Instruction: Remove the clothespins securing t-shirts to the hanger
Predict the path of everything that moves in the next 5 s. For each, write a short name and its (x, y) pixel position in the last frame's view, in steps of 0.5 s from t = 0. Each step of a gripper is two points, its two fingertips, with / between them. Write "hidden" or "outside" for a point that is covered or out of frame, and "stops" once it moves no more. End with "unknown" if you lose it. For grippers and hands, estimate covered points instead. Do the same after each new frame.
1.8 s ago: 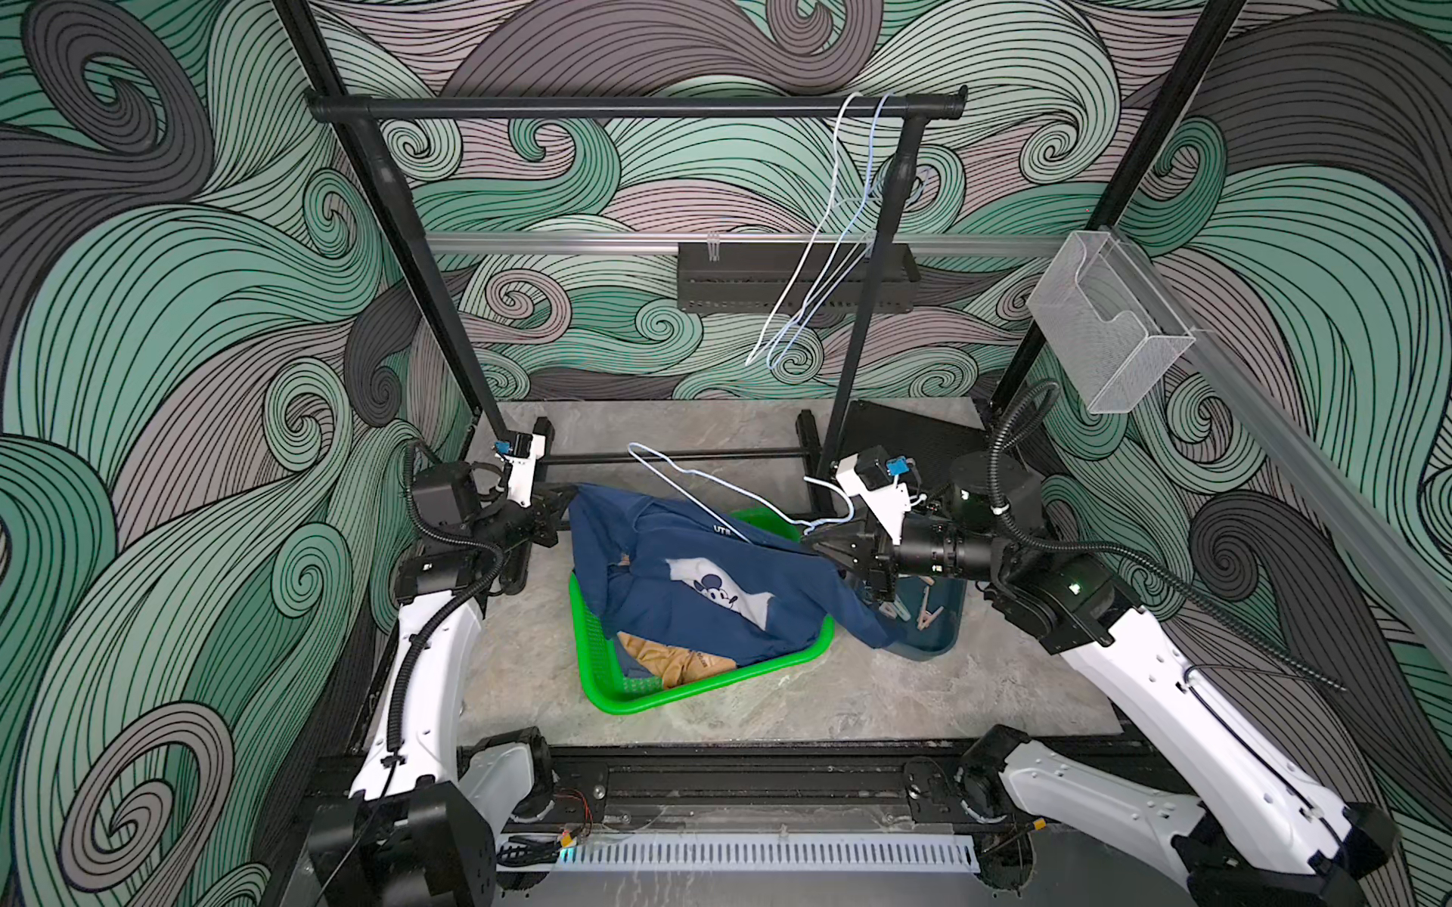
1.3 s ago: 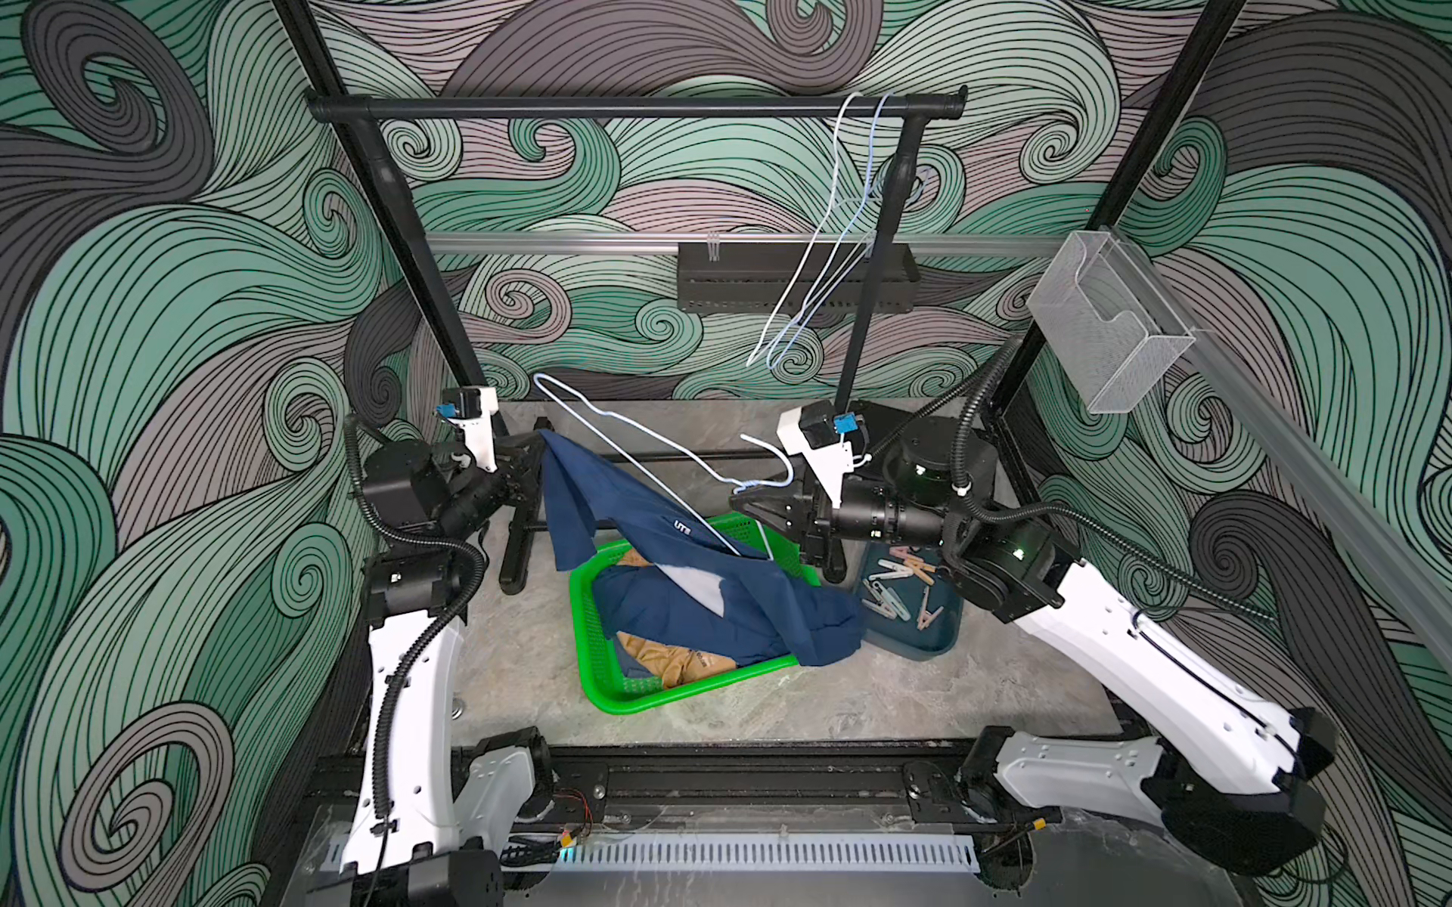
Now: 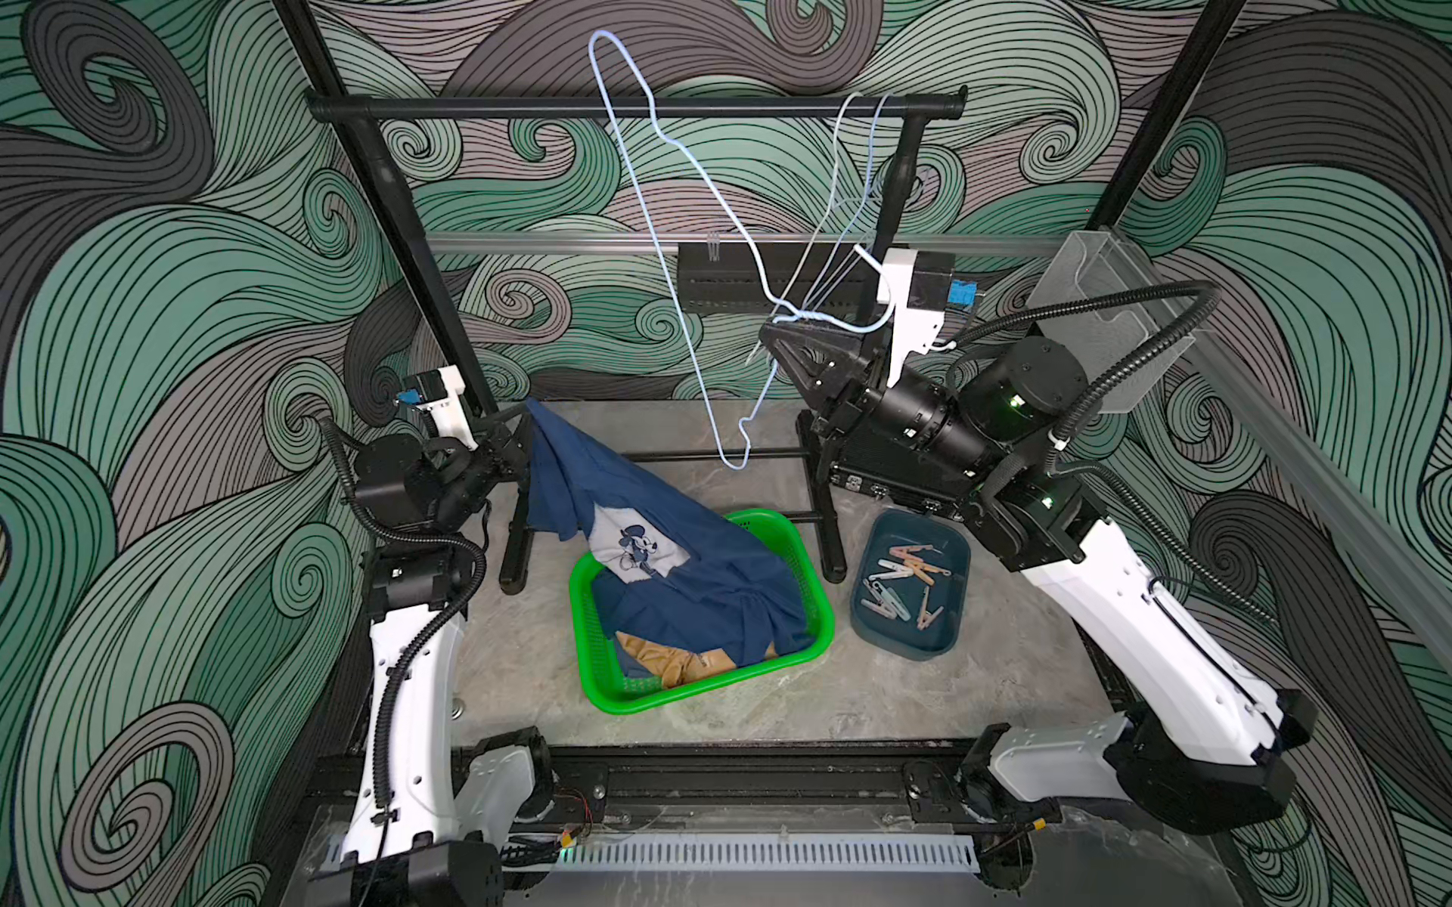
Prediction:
navy t-shirt: (669, 556) (671, 559) (686, 575) (704, 595) stops
light blue wire hanger: (715, 268) (775, 275) (783, 313) (777, 358) (774, 439) (762, 523) (749, 533) (735, 525) (721, 517) (708, 502) (694, 488)
robot's left gripper: (528, 406)/(530, 406) (523, 351)/(525, 351) (682, 515)/(684, 515) (684, 571)/(719, 580) (626, 527)/(675, 556) (678, 478)/(727, 506) (687, 466)/(733, 480) (697, 473)/(731, 466) (712, 468)/(726, 459) (718, 461)/(720, 460) (700, 451)/(701, 450)
robot's right gripper: (765, 326)/(766, 325) (821, 337)/(822, 336) (813, 363)/(814, 361) (816, 395)/(817, 394) (802, 474)/(803, 473) (778, 538)/(779, 537) (765, 525)/(766, 524) (750, 512)/(751, 512) (741, 513)/(741, 513) (734, 512)/(736, 511) (738, 535)/(762, 513)

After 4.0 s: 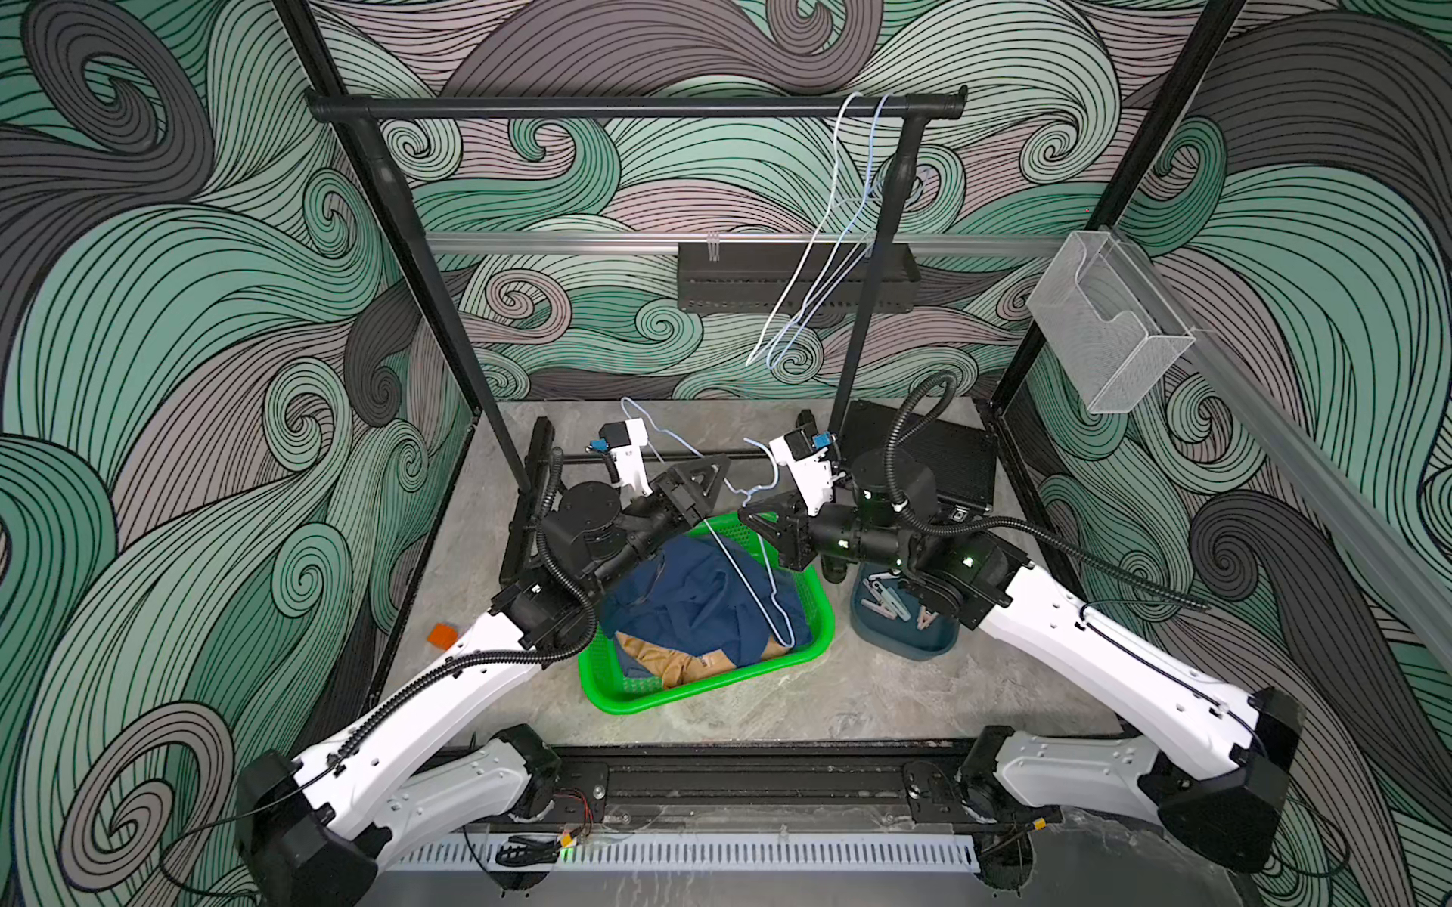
light blue wire hanger: (721, 517) (708, 502) (694, 488) (668, 480) (665, 482) (668, 487) (674, 482) (685, 463) (674, 385) (681, 249) (692, 209)
robot's left gripper: (712, 468)/(726, 459) (718, 461)/(720, 460) (700, 452)/(701, 450) (654, 439)/(654, 437) (652, 444)/(652, 442) (649, 448)/(649, 446) (644, 453)/(644, 446) (636, 473)/(645, 445) (601, 519)/(624, 504) (600, 541)/(626, 527) (590, 555)/(615, 539)
robot's right gripper: (741, 513)/(741, 513) (734, 512)/(736, 511) (738, 535)/(762, 513) (749, 580)/(770, 547) (732, 569)/(745, 550) (731, 563)/(737, 554) (733, 558)/(734, 557) (743, 542)/(745, 541) (716, 485)/(718, 484) (688, 373)/(690, 373) (683, 316)/(684, 317)

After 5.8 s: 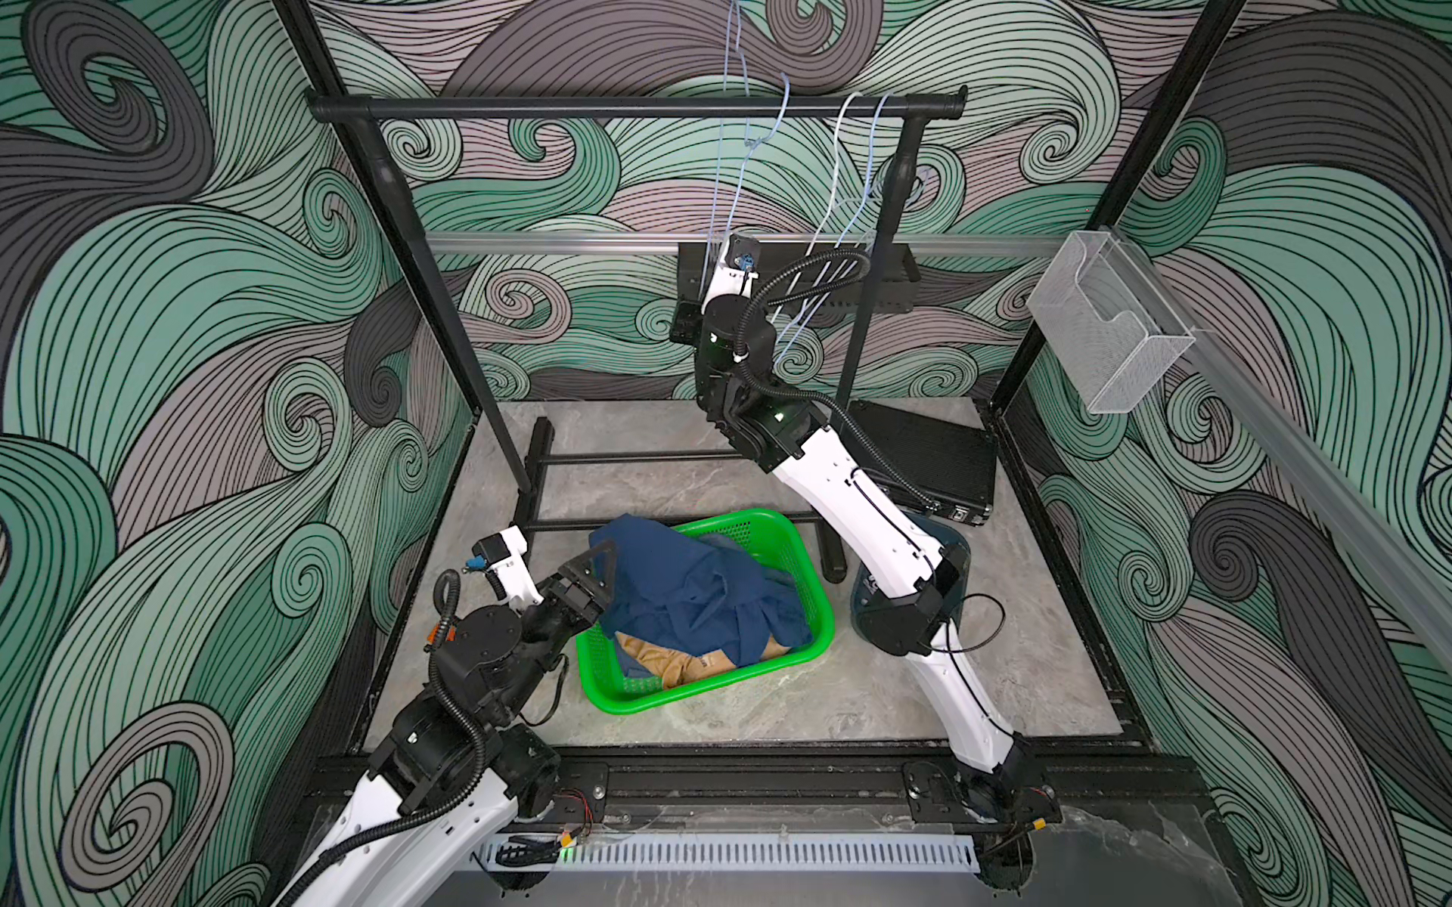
light blue wire hanger: (733, 166) (733, 195) (738, 213) (731, 221) (730, 232) (733, 240) (732, 245) (741, 245) stops
robot's left gripper: (591, 560)/(615, 543) (592, 559)/(616, 543) (592, 560)/(615, 543) (592, 560)/(616, 544) (593, 562)/(617, 545) (592, 560)/(619, 543) (574, 552)/(612, 536) (535, 522)/(603, 512) (514, 523)/(575, 517) (523, 519)/(581, 513) (525, 515)/(581, 509)
robot's right gripper: (711, 273)/(713, 273) (703, 285)/(706, 286) (674, 300)/(719, 305) (679, 305)/(748, 315) (675, 335)/(749, 339) (686, 389)/(764, 385) (710, 483)/(785, 464) (842, 515)/(912, 512) (945, 514)/(1006, 529) (929, 522)/(988, 534) (908, 521)/(965, 526)

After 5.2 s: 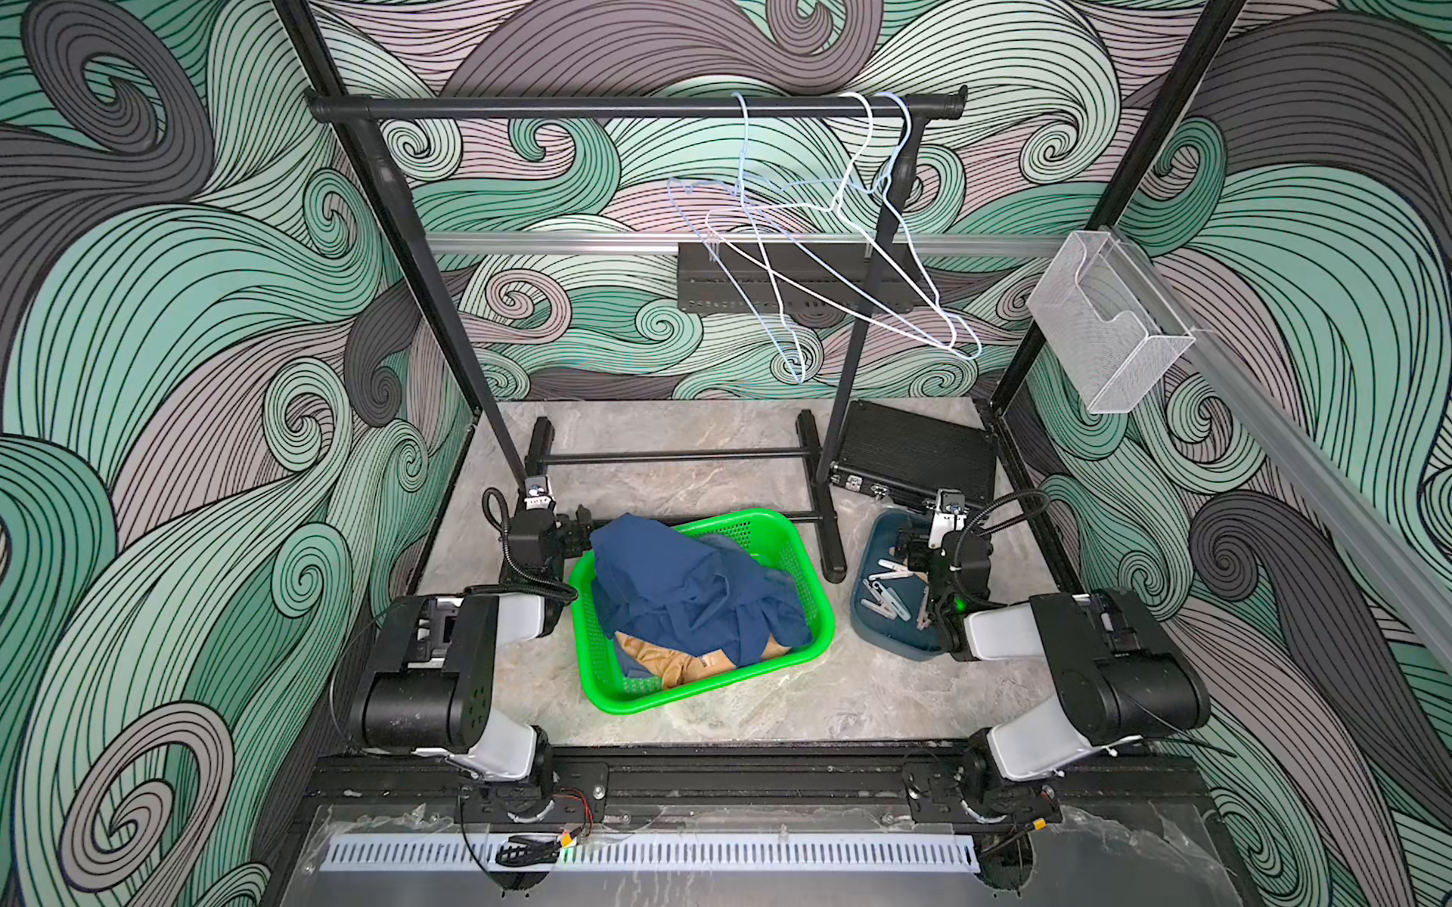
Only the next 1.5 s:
robot's left gripper: (525, 516)/(581, 510) (523, 543)/(579, 536) (532, 521)/(587, 517) (513, 546)/(568, 533)

